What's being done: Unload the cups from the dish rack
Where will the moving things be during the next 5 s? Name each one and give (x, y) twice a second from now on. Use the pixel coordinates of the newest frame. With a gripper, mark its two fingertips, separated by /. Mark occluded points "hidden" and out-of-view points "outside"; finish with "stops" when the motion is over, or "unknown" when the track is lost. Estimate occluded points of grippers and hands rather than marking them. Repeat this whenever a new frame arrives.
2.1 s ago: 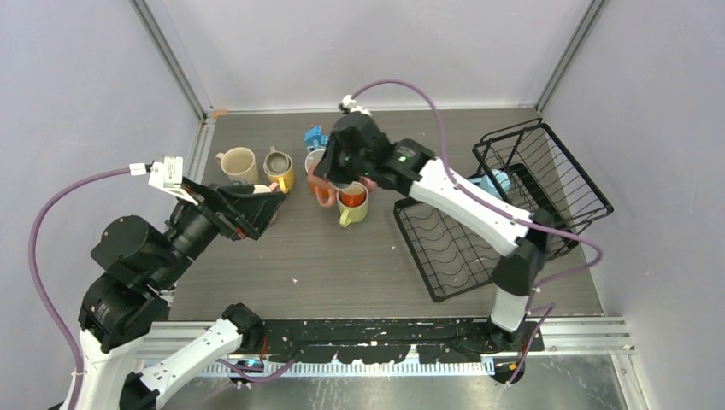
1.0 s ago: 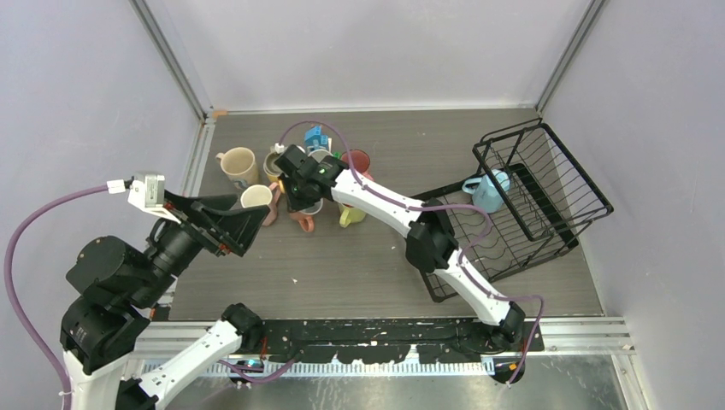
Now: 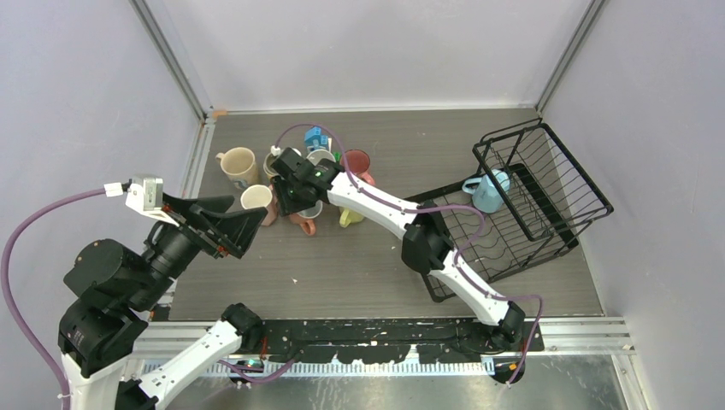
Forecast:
salmon pink mug: (305, 211) (301, 214) (293, 207) stops
robot's left gripper: (237, 195)/(268, 204) (237, 195)/(268, 205) (237, 195)/(267, 205) (237, 195)/(267, 205) (236, 193)/(267, 203) (241, 181)/(271, 191) (285, 172)/(314, 182) (383, 185)/(410, 199) (441, 198)/(463, 216) (466, 189)/(488, 206) (476, 181)/(499, 197)
robot's right gripper: (282, 215)/(295, 210) (275, 213)/(293, 207) (270, 210)/(288, 204) (270, 210)/(289, 204) (266, 198)/(291, 192) (294, 177)/(330, 171) (379, 164)/(417, 164) (423, 156)/(459, 160) (421, 160)/(457, 163) (427, 161)/(463, 164) (428, 164)/(465, 166)

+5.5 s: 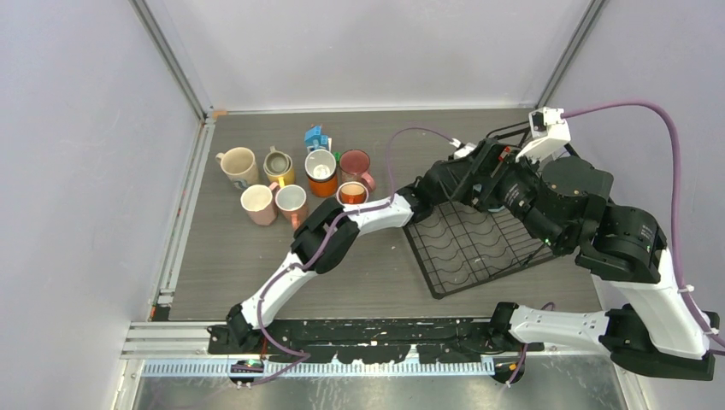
robot's left gripper: (477, 183)/(501, 197) (485, 203)/(507, 219) (473, 215)/(494, 231) (458, 204)/(481, 221) (426, 207)/(452, 223) (398, 217)/(428, 229) (390, 226)/(421, 233) (389, 236)/(421, 243) (388, 241)/(420, 248) (389, 247)/(422, 254) (393, 250)/(426, 257)
robot's right gripper: (434, 165)/(471, 168) (431, 168)/(468, 171) (432, 168)/(470, 172) (432, 166)/(474, 172) (440, 156)/(480, 169) (428, 178)/(465, 189) (428, 180)/(464, 192) (430, 184)/(466, 196) (430, 189)/(465, 201) stops

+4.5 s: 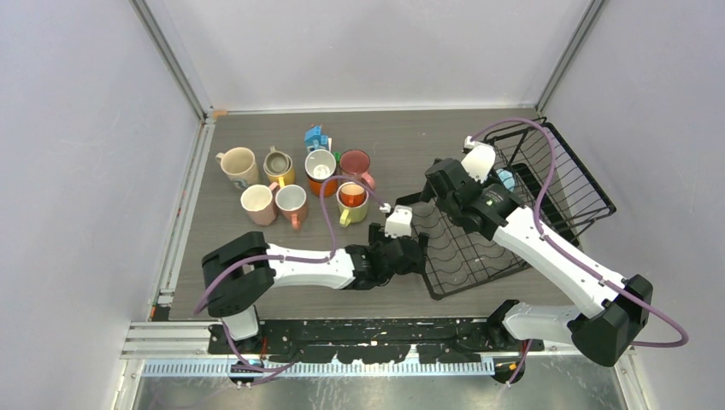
light blue mug: (496, 189) (496, 189) (492, 191) (483, 198) (483, 198) (483, 198) (483, 198) (483, 198) (482, 200) stops
black wire dish rack: (505, 208) (505, 208) (500, 212) (492, 218) stops
robot's left gripper: (389, 247)/(422, 254) (393, 250)/(426, 257) (390, 260)/(423, 268) (382, 266)/(415, 275) (379, 263)/(412, 276) (376, 257)/(409, 271) (366, 252)/(398, 267) (357, 249)/(389, 264) (351, 247)/(383, 261) stops
robot's right gripper: (433, 190)/(469, 202) (435, 187)/(470, 200) (433, 187)/(468, 199) (418, 201)/(454, 205) (431, 196)/(464, 197) (446, 200)/(477, 196) (454, 202)/(482, 194) (458, 205)/(485, 194) stops

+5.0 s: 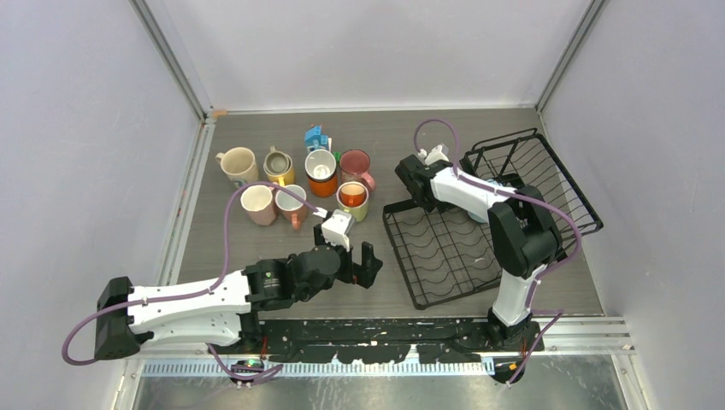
light blue mug: (480, 204) (479, 207) (476, 212) (473, 215) (470, 219) (468, 221) (465, 222) (461, 223) (457, 224) stops
black wire dish rack: (492, 219) (492, 219) (492, 219) (491, 219) (489, 220) (487, 221) (484, 222) (481, 223) stops
robot's left gripper: (349, 248)/(381, 261) (351, 249)/(382, 262) (353, 250)/(384, 263) (353, 251)/(384, 263) (355, 253)/(386, 265) (357, 254)/(388, 266) (368, 255)/(399, 264) (384, 253)/(416, 257) stops
robot's right gripper: (463, 203)/(489, 190) (460, 205)/(489, 194) (454, 209)/(484, 198) (449, 212)/(480, 201) (444, 217)/(476, 207) (440, 218)/(473, 209) (440, 217)/(472, 209) (437, 218)/(471, 210) (426, 215)/(461, 210) stops

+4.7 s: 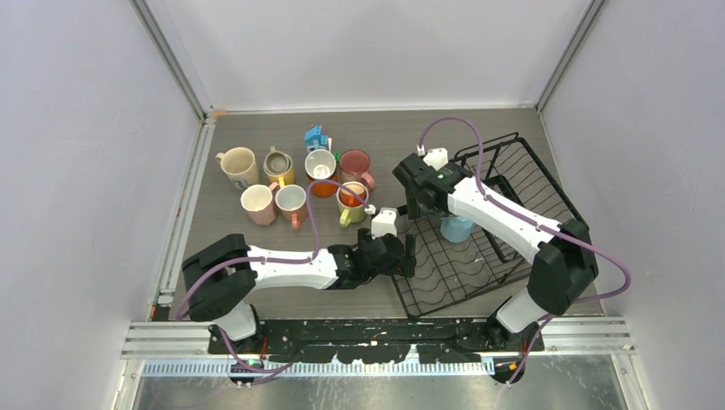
robot's right gripper: (424, 214)/(459, 211) (420, 214)/(455, 213) (420, 214)/(455, 213) (422, 213)/(458, 210) (422, 216)/(457, 212) (417, 221)/(452, 215) (415, 226)/(450, 219) (415, 229)/(450, 220) (417, 233)/(451, 222) (416, 233)/(447, 223) (405, 220)/(436, 211)

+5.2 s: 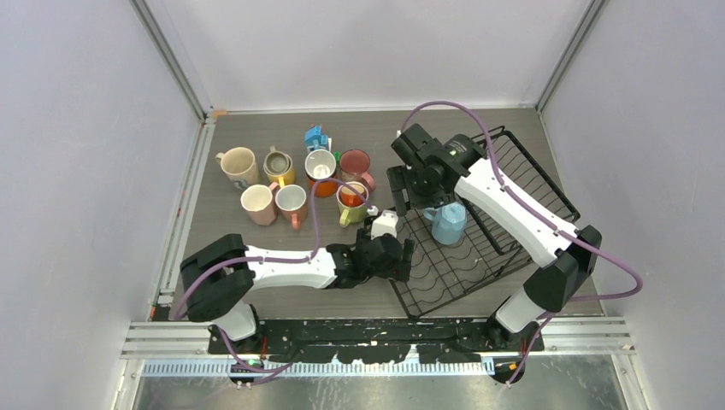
robot's left gripper: (378, 257)/(410, 266) (387, 240)/(417, 257) (414, 205)/(434, 231) (430, 203)/(439, 231) (432, 205)/(436, 233) (437, 204)/(439, 231) (434, 218)/(435, 241) (432, 224)/(436, 244) (435, 221)/(439, 234) (431, 218)/(436, 239) (433, 208)/(434, 232)
robot's right gripper: (402, 214)/(434, 206) (386, 183)/(420, 182) (428, 153)/(465, 158) (438, 156)/(475, 162) (456, 160)/(492, 166) (459, 165)/(496, 170) (458, 167)/(496, 172) (456, 171)/(493, 176) stops

